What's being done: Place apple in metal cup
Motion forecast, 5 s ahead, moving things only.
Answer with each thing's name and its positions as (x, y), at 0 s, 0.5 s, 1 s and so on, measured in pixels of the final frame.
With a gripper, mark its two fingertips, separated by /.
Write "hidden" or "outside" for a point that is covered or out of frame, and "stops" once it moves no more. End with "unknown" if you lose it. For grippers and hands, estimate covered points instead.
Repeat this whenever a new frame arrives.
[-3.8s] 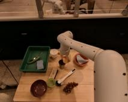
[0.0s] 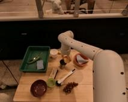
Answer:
red-yellow apple: (67, 59) (65, 59) (64, 60) (62, 59) (61, 60) (61, 61) stops
robot's right gripper: (65, 61)/(64, 61) (64, 61)/(63, 61) (62, 61)/(61, 61) (65, 62)/(57, 60) (67, 62)/(54, 60) stops

